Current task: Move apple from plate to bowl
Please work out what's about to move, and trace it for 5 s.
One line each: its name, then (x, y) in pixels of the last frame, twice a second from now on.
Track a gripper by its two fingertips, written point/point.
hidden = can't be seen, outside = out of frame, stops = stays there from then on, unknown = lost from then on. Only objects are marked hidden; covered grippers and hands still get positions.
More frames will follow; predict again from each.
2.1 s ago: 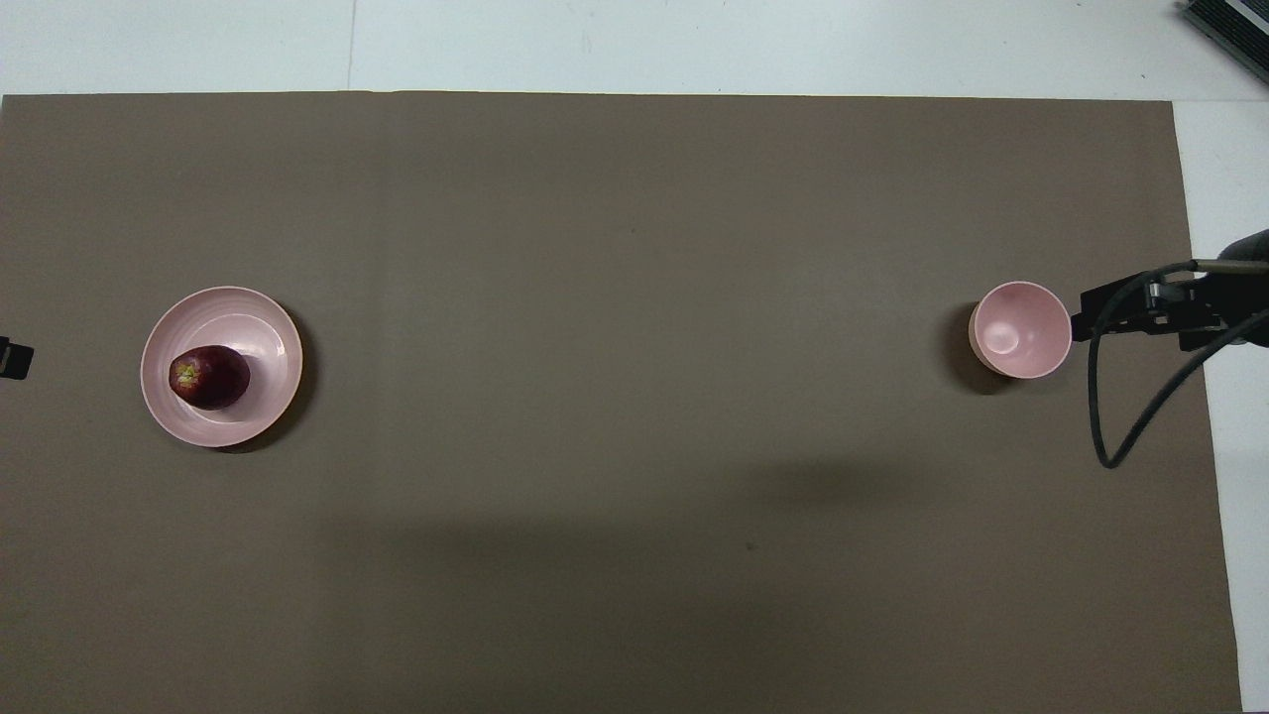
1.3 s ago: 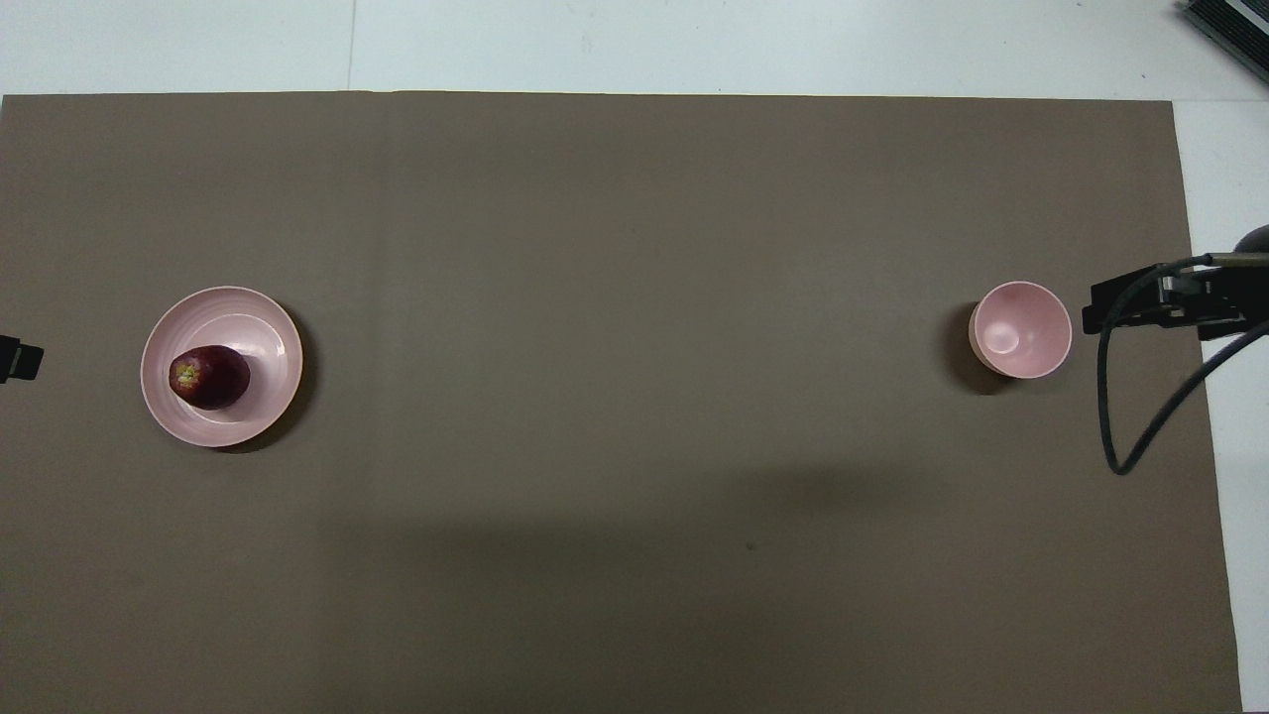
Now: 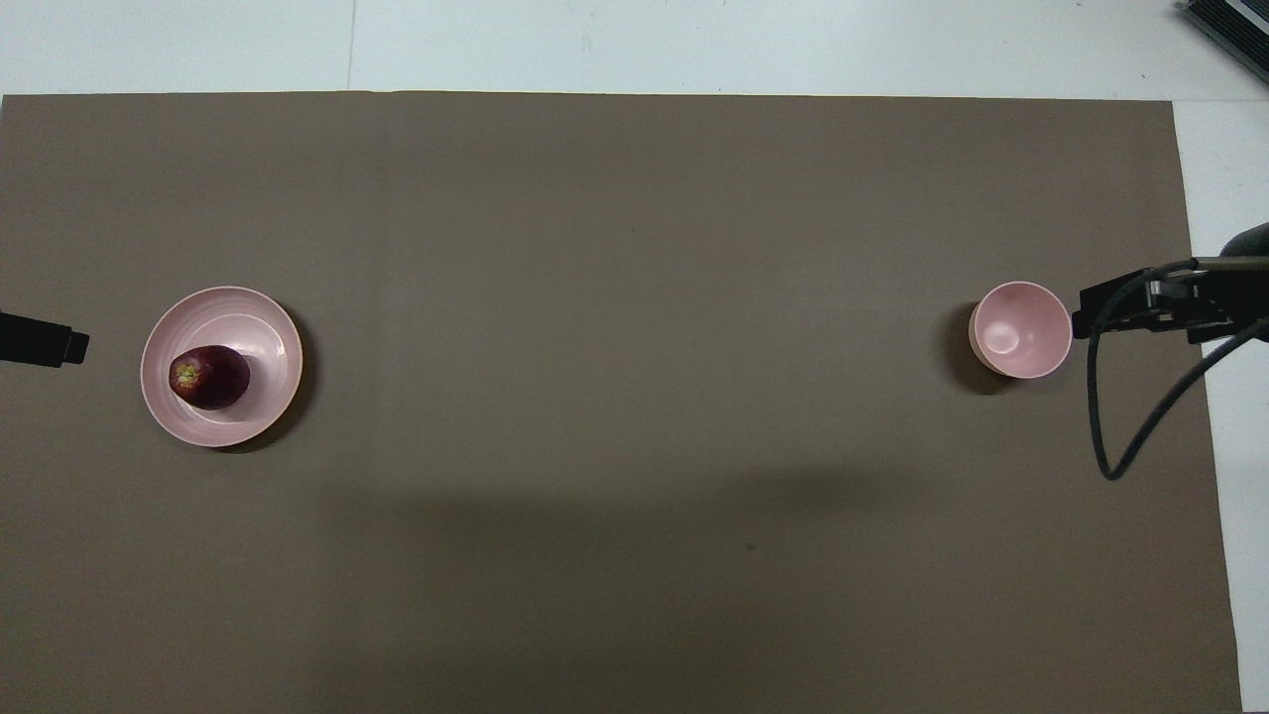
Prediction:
dark red apple: (208, 377) (208, 377) (208, 377) (208, 377) (208, 377) (208, 377) (206, 377) (202, 359) (215, 352) (316, 347) (446, 342)
robot's left gripper: (69, 346)/outside (129, 350)/(22, 328) (149, 360)/(56, 342) (186, 363)/(101, 350) (221, 363)/(145, 355) (225, 366)/(151, 361) (220, 374)/(163, 371) (215, 357)/(157, 354) (261, 345)/(207, 342) (383, 340)/(339, 342) (470, 334)/(437, 347)
robot's right gripper: (1188, 334)/(1081, 329) (1188, 335)/(1081, 330) (1188, 336)/(1081, 331) (1187, 336)/(1081, 331) (1187, 337)/(1081, 332) (1187, 338)/(1081, 333) (1187, 338)/(1081, 333) (1137, 359)/(1036, 340) (1031, 411)/(948, 358) (915, 433)/(851, 357) (807, 421)/(775, 332)

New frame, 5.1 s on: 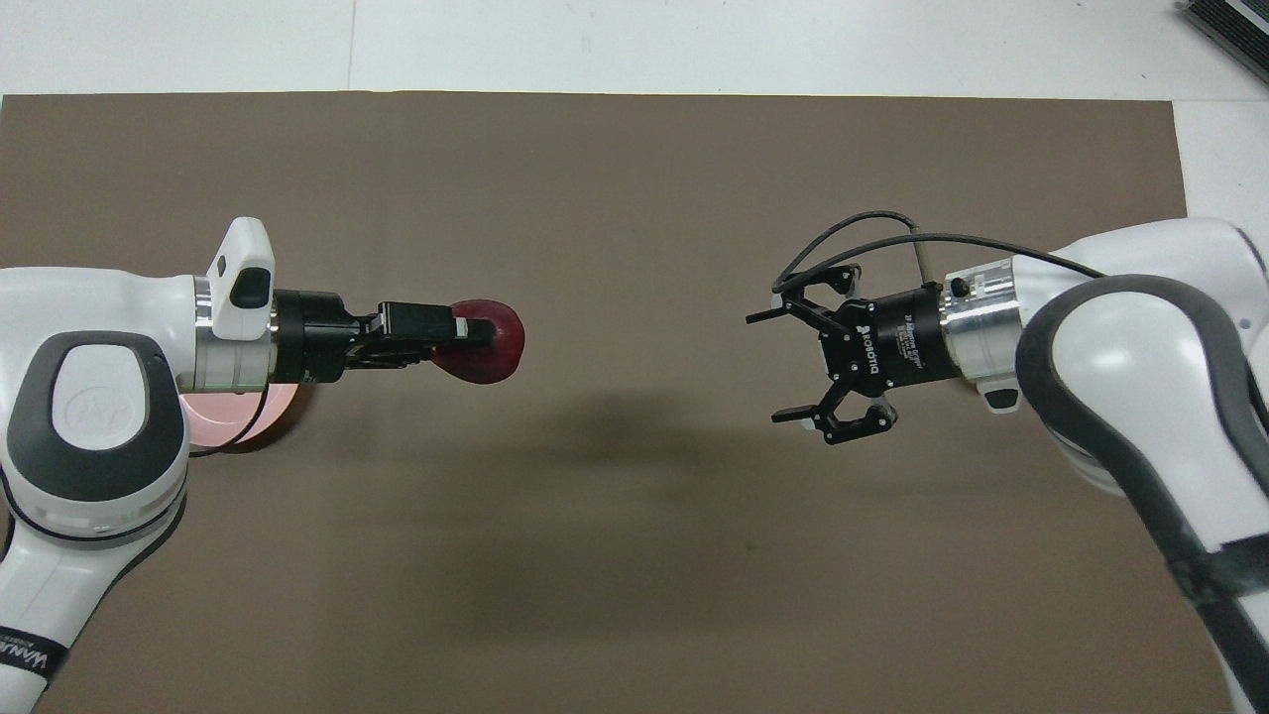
dark red apple: (478, 341) (579, 335) (617, 347) (645, 357) (654, 361) (654, 357) (672, 345) (717, 325) (783, 316) (872, 293) (949, 249)
robot's left gripper: (484, 330)/(455, 345) (584, 323)/(555, 342) (629, 333)/(595, 350) (665, 351)/(627, 370) (664, 347)/(626, 366) (664, 345)/(624, 365) (630, 328)/(580, 351) (531, 327)/(471, 334) (364, 349)/(288, 335) (188, 319)/(81, 295) (123, 333)/outside
robot's right gripper: (775, 415)/(751, 326) (672, 404)/(670, 315) (657, 420)/(653, 329) (652, 409)/(654, 316) (647, 402)/(648, 321) (647, 400)/(648, 319) (673, 388)/(662, 309) (733, 345)/(713, 276) (800, 334)/(758, 288) (899, 296)/(841, 269) (985, 237)/(919, 224)

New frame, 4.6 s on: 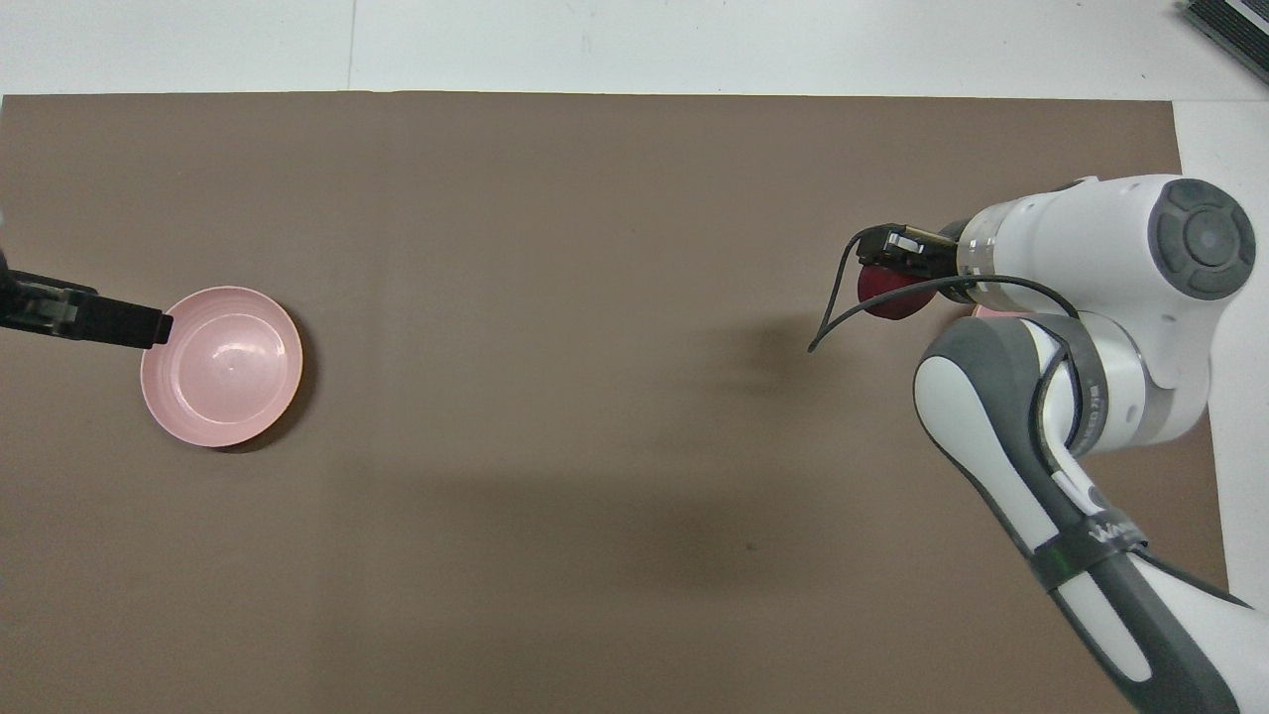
dark red apple: (896, 284) (966, 238) (1035, 268) (1032, 303) (1028, 332) (1021, 324) stops
robot's left gripper: (157, 327)/(44, 302) (124, 331)/(2, 303) (120, 329)/outside (84, 329)/outside stops
robot's right gripper: (926, 281)/(866, 257) (998, 235)/(932, 223) (1068, 270)/(1002, 257) (1080, 329)/(1017, 313) (1054, 333)/(995, 318) (1072, 322)/(1002, 304) (1108, 326)/(1028, 306) (1110, 337)/(1021, 316) (1171, 352)/(1069, 333) (1222, 371)/(1114, 359) (1235, 374)/(1124, 364)

